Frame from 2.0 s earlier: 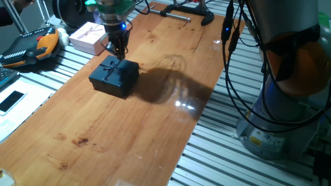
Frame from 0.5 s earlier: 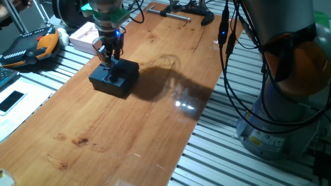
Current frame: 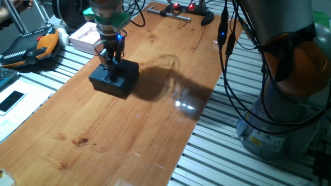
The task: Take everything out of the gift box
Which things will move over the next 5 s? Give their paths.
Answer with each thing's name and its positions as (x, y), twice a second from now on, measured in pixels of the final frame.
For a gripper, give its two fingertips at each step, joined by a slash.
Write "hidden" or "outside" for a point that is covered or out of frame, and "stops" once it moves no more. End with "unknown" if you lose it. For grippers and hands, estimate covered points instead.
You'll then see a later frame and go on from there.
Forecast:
dark gift box lid with bow: (114, 73) (114, 73) (114, 73) (114, 73) (114, 73) (114, 73) (114, 73) (114, 72) (114, 70) (117, 64) (122, 55)
gripper: (112, 70)/(118, 64) (112, 71)/(118, 65) (112, 72)/(118, 66) (112, 71)/(119, 65) (112, 73)/(118, 68) (112, 74)/(117, 69) (114, 72)/(115, 71) (115, 71)/(115, 71) (114, 68)/(114, 68) (114, 61)/(114, 61) (118, 48)/(118, 48)

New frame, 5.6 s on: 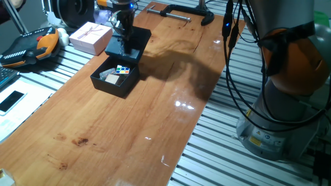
dark gift box lid with bow: (128, 44) (131, 44) (132, 44) (132, 44) (132, 43) (134, 42) (135, 46) (136, 50) (136, 54) (137, 57) (137, 56)
gripper: (127, 41)/(127, 41) (130, 41)/(131, 41) (131, 41)/(131, 41) (131, 41)/(131, 41) (131, 41)/(131, 41) (134, 37)/(134, 37) (134, 41)/(135, 41) (135, 47)/(135, 47) (135, 51)/(136, 50) (135, 53)/(137, 51) (132, 49)/(136, 45)

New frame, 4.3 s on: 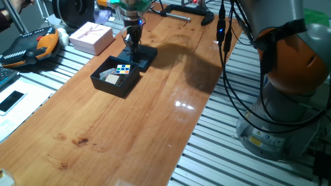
gripper: (135, 53)/(137, 51) (134, 50)/(137, 47) (129, 50)/(134, 45) (124, 52)/(130, 48) (121, 57)/(129, 53) (119, 59)/(128, 55) (122, 58)/(126, 57) (123, 59)/(125, 59) (123, 60)/(125, 59) (121, 59)/(127, 59) (121, 57)/(131, 58)

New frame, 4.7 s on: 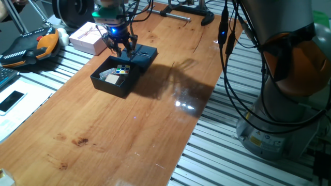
gripper: (122, 57)/(129, 58) (120, 57)/(130, 59) (120, 57)/(130, 59) (120, 57)/(130, 59) (112, 63)/(124, 66) (107, 69)/(120, 73) (107, 76)/(120, 78) (105, 78)/(120, 81) (103, 79)/(120, 82) stops

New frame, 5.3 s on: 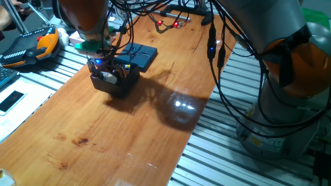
wooden cube: (113, 82) (111, 82) (111, 79) (110, 75) (108, 71) (108, 75) (110, 75) (109, 76) (104, 82) (103, 92) (105, 97)
gripper: (104, 81)/(121, 85) (107, 83)/(118, 86) (107, 81)/(119, 83) (107, 75)/(118, 77) (103, 70)/(114, 72) (103, 76)/(114, 79) (105, 74)/(116, 78) (105, 74)/(116, 78) (98, 79)/(108, 84) (98, 90)/(108, 95) (100, 97)/(110, 101)

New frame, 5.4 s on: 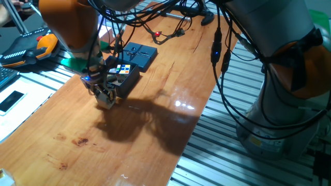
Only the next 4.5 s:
gripper: (101, 99)/(111, 103) (101, 100)/(112, 104) (101, 99)/(113, 105) (97, 95)/(115, 102) (94, 86)/(113, 92) (95, 78)/(114, 81) (102, 75)/(112, 75) (110, 75)/(110, 75) stops

